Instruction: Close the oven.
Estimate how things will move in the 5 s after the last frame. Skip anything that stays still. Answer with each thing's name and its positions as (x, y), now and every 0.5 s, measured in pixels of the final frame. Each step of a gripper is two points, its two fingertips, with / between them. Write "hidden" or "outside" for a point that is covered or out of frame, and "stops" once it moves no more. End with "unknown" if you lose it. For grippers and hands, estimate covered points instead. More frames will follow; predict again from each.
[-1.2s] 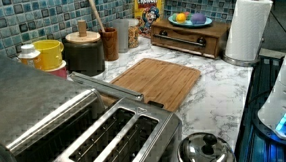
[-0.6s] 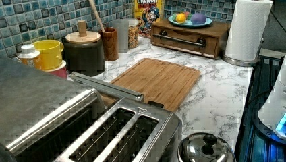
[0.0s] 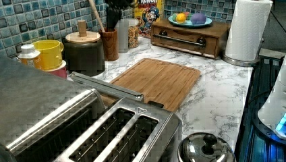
glass oven door with metal handle: (100, 94) (100, 94) (100, 94) (100, 94) (100, 94) (100, 94) (100, 94) (100, 94) (99, 94) (97, 91) (94, 88)
black robot gripper: (111, 32)/(108, 30) (122, 54)/(119, 53) (117, 68)/(114, 66) (115, 79)/(112, 77) (114, 85)/(111, 83) (111, 87)/(108, 85) (111, 91)/(108, 89) (114, 92)/(110, 90) (114, 92)/(110, 90) (111, 90)/(107, 87) (105, 84)/(101, 82)

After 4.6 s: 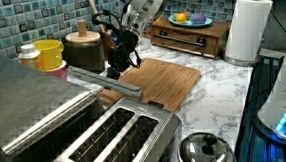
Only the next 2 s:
glass oven door with metal handle: (97, 91) (93, 87) (88, 84) (70, 84) (59, 84)
black robot gripper: (110, 89)/(106, 87) (104, 83)/(100, 80) (98, 76)/(93, 74) (70, 70)/(65, 68) (53, 67)/(48, 65)

